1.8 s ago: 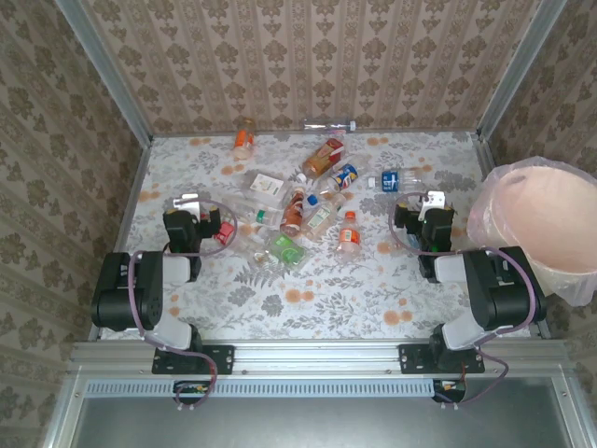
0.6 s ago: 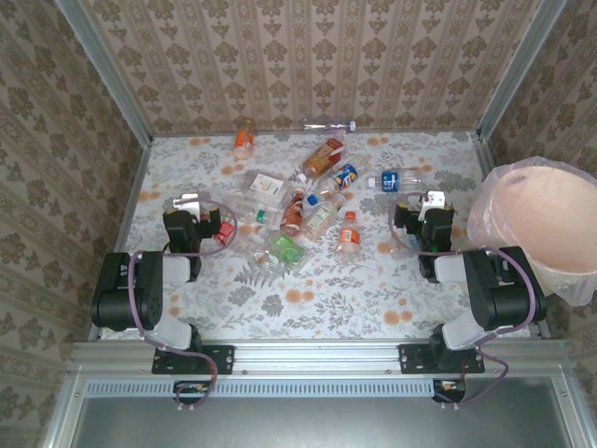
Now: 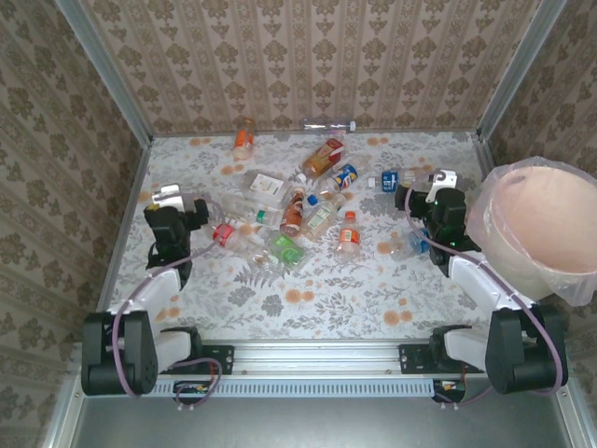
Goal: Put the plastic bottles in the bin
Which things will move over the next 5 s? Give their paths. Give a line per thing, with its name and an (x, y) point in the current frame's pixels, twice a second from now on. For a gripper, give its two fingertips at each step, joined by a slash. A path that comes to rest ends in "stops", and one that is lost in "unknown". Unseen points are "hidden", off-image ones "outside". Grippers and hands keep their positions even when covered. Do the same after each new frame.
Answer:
blue-label water bottle: (413, 243) (413, 243) hidden hidden hidden (424, 193) (445, 148) (502, 142) (535, 160) (523, 181) (508, 225)
robot's left gripper: (159, 204)/(194, 197) (162, 219)/(189, 199) (170, 239)/(191, 214) (172, 245)/(193, 219) (173, 247)/(194, 221) (173, 246)/(194, 220) (174, 238)/(195, 213) (184, 227)/(206, 204) (190, 219)/(212, 197) stops
robot's right gripper: (405, 186)/(438, 190) (397, 212)/(427, 227) (397, 228)/(423, 249) (401, 231)/(422, 255) (406, 237)/(420, 253) (398, 209)/(414, 219) (428, 149)/(451, 154) (495, 154)/(523, 165) (517, 178)/(544, 190) (500, 184)/(524, 197) (497, 179)/(529, 197)

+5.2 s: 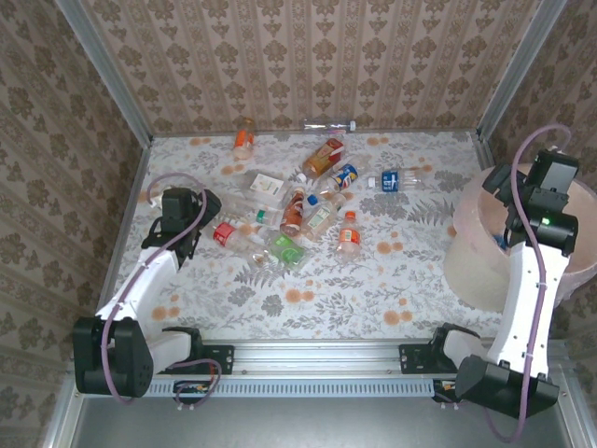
green-label bottle: (285, 249) (285, 249) (285, 249) (285, 249) (285, 251) (289, 233) (313, 195) (330, 205) (381, 192) (459, 169) (522, 175)
robot's left gripper: (185, 222)/(209, 200) (185, 239)/(206, 213) (234, 241)/(259, 218) (270, 254)/(298, 236) (281, 267)/(304, 254) (283, 254)/(300, 246) (301, 216)/(316, 226) (323, 220)/(333, 235) (326, 217)/(337, 234) (283, 186)/(312, 205) (219, 199)/(251, 189)
robot's right gripper: (503, 177)/(539, 199) (446, 158)/(483, 168) (374, 181)/(405, 179) (361, 206)/(393, 203) (369, 207)/(402, 205) (368, 206)/(400, 204) (347, 190)/(370, 192) (334, 191)/(348, 194) (340, 189)/(348, 192) (430, 131)/(447, 135) (523, 160)/(548, 171)

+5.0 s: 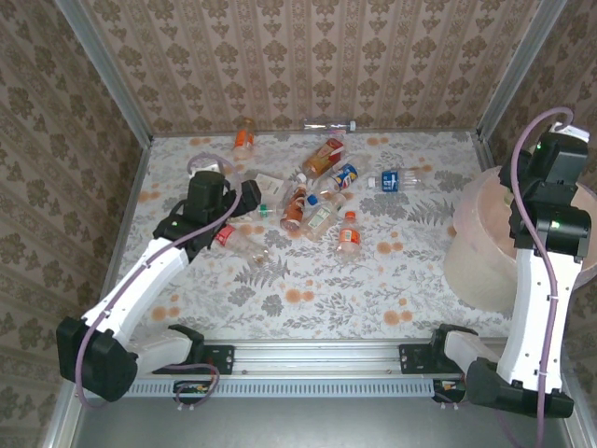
green-label bottle: (522, 175) hidden (501, 234) hidden (506, 245) (506, 245) (506, 245) hidden hidden hidden hidden
clear bottle with orange cap and label: (349, 237) (349, 237) (349, 237) (349, 237) (349, 237) (349, 237) (349, 237) (367, 215) (389, 187) (411, 160) hidden
robot's left gripper: (220, 199)/(252, 189) (199, 221)/(227, 201) (190, 238)/(215, 214) (187, 247)/(211, 221) (188, 252)/(210, 226) (188, 255)/(209, 228) (191, 257)/(210, 230) (196, 254)/(215, 227) (205, 247)/(223, 221) (220, 238)/(239, 214) (223, 228)/(242, 205)
robot's right gripper: (523, 159)/(548, 170) (527, 198)/(549, 209) (514, 187)/(549, 208) (453, 157)/(496, 170) (359, 184)/(395, 186) (342, 222)/(370, 230) (339, 233)/(364, 240) (347, 240)/(363, 243) (356, 225)/(372, 227) (395, 168)/(412, 170) (476, 161)/(496, 169)

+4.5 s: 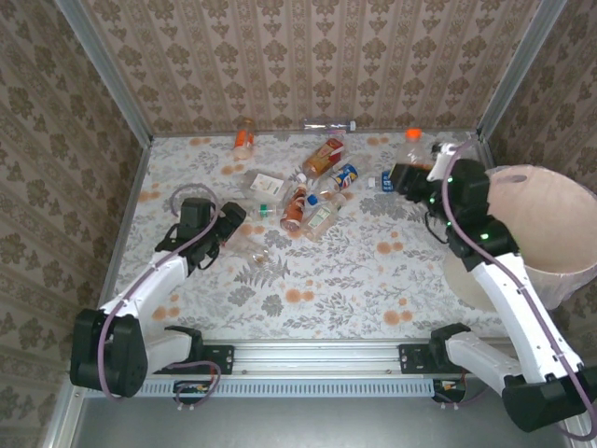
clear bottle with orange cap and label: (411, 160) hidden hidden hidden hidden hidden hidden (527, 268) stops
robot's left gripper: (220, 238)/(239, 214) (223, 228)/(242, 205) (225, 217)/(244, 193) (225, 219)/(245, 195) (225, 222)/(245, 198) (223, 223)/(244, 199) (214, 230)/(236, 206) (214, 221)/(233, 194) (229, 209)/(241, 182) (237, 213)/(247, 189) (236, 219)/(244, 200)
robot's right gripper: (396, 167)/(413, 169) (477, 162)/(497, 169) (540, 203)/(561, 216) (557, 226)/(584, 243) (565, 224)/outside (517, 194)/(557, 218) (449, 163)/(489, 177) (384, 182)/(415, 180) (379, 195)/(411, 188) (388, 199)/(423, 192) (389, 201)/(424, 195)

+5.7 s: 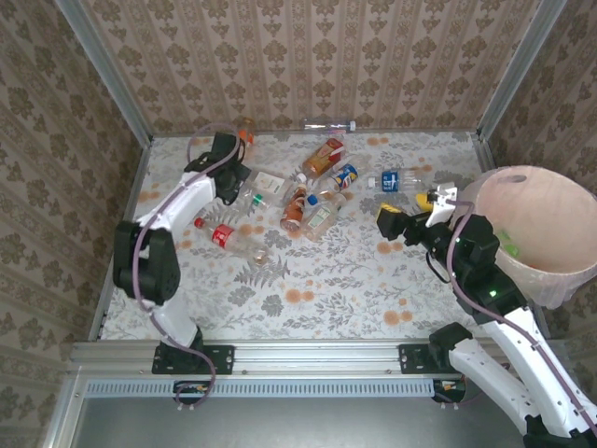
clear bottle with green neck band: (244, 191) (269, 177) (315, 177) (326, 173) (331, 172) (356, 169) (404, 163) (465, 157) (519, 168) hidden hidden
robot's left gripper: (231, 190)/(240, 175) (254, 161)/(271, 155) (306, 160)/(322, 162) (324, 167)/(339, 170) (326, 164)/(341, 167) (304, 152)/(330, 156) (269, 153)/(300, 150) (259, 161)/(290, 154) (259, 166)/(286, 154) (257, 168)/(282, 152) (243, 179)/(269, 161)
robot's right gripper: (382, 204)/(415, 196) (356, 204)/(385, 194) (322, 215)/(349, 199) (312, 197)/(340, 185) (313, 183)/(330, 176) (342, 182)/(360, 177) (384, 170)/(405, 168) (441, 149)/(466, 151) (502, 181)/(529, 191) (547, 217)/(571, 233) (542, 229)/(571, 250)

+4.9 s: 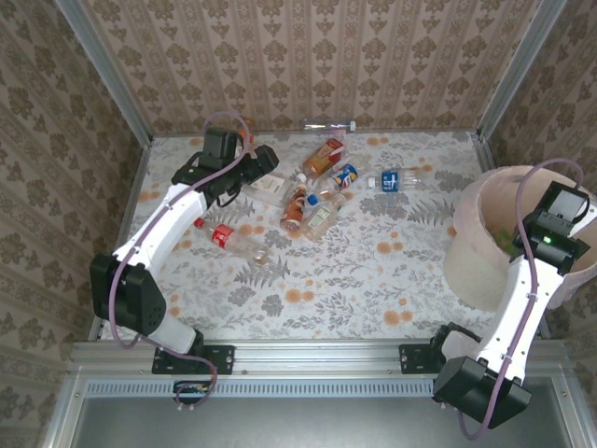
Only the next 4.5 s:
small blue-label water bottle: (396, 181) (396, 181) (396, 181) hidden (396, 181) (396, 181) (393, 185) (392, 178) (391, 168) (390, 157)
robot's left gripper: (245, 178)/(272, 161) (237, 182)/(264, 164) (227, 196)/(253, 176) (214, 206)/(240, 185) (205, 207)/(232, 187) (196, 210)/(223, 189) (195, 210)/(222, 188) (196, 210)/(222, 188) (199, 214)/(225, 194) (206, 209)/(231, 189)
robot's right gripper: (544, 230)/(571, 249) (533, 214)/(568, 241) (438, 160)/(480, 172) (358, 174)/(392, 165) (370, 182)/(396, 163) (371, 184)/(395, 166) (382, 201)/(406, 187) (382, 204)/(400, 196) (385, 186)/(402, 182) (379, 175)/(397, 173)

